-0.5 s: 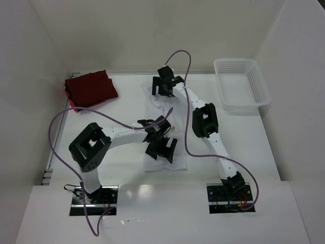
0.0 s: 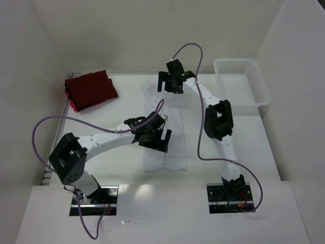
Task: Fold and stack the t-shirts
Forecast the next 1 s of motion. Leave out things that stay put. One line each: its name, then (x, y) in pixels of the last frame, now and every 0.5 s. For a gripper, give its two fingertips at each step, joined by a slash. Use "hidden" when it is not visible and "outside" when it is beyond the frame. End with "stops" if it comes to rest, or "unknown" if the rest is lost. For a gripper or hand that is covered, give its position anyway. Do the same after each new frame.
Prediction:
robot's left gripper: (151, 147)/(166, 151) (147, 137)/(163, 140) (141, 155)/(156, 156)
robot's right gripper: (159, 91)/(174, 92) (178, 105)/(193, 110) (186, 134)/(198, 139)

